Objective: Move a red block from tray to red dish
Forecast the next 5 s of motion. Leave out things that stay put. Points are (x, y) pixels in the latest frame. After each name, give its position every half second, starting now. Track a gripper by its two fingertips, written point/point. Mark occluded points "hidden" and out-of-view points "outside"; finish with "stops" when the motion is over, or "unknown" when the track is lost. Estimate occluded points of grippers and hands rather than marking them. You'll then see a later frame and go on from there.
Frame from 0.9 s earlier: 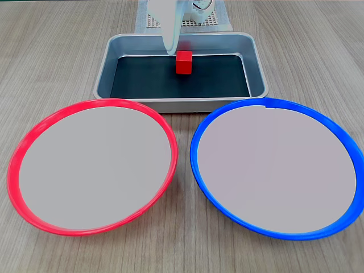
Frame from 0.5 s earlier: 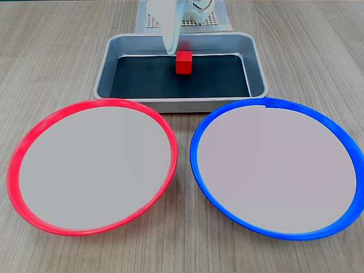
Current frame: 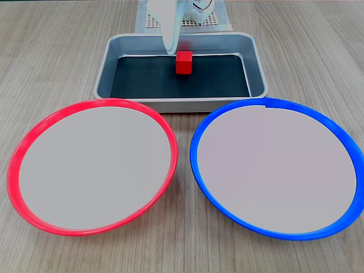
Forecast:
red block: (184, 63) (184, 63) (184, 63) (184, 63) (177, 63) (183, 26) (150, 29) (110, 89) (105, 168) (104, 189) (104, 189)
white robot gripper: (171, 54)/(169, 49) (170, 53)/(168, 49) outside (164, 38)/(208, 35) (164, 59)/(192, 58) (171, 30)/(196, 30) (136, 36)/(159, 36) (91, 79)/(99, 81) (74, 110)/(59, 116) outside (182, 47)/(180, 42)

